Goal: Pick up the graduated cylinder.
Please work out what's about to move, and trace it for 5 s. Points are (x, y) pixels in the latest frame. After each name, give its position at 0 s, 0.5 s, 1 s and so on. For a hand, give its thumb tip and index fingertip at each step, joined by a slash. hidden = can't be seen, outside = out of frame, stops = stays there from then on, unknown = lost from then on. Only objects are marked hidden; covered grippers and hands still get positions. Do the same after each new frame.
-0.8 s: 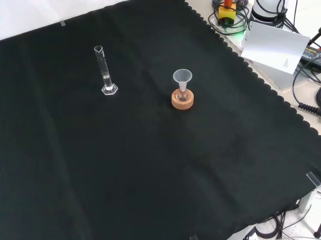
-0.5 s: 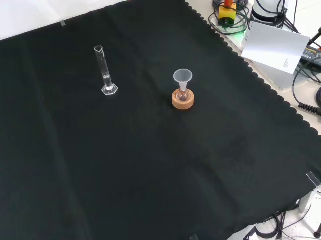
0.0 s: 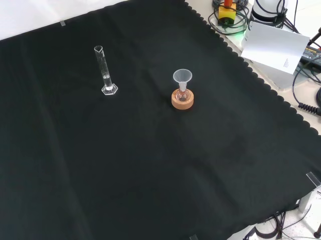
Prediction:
white and black robot hand: outside outside outside outside (123, 18)/(90, 8) (119, 21)/(87, 12) (116, 20)/(86, 12) (117, 33)/(86, 26) (118, 45)/(86, 40) (118, 51)/(85, 46) (118, 56)/(86, 52)

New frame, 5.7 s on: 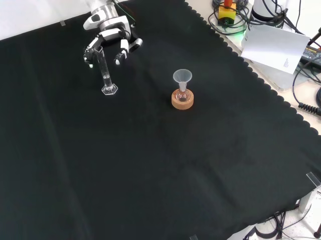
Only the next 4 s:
clear glass graduated cylinder: (104, 71) (104, 71) (104, 71) (104, 71) (104, 71) (104, 71) (104, 67) (105, 58) (115, 47)
white and black robot hand: (117, 62)/(87, 60) (118, 64)/(87, 63) (117, 67)/(86, 65) (115, 69)/(86, 68) (114, 71)/(87, 70) (109, 71)/(91, 73) (109, 71)/(95, 74) (110, 64)/(97, 67) (121, 53)/(107, 54)

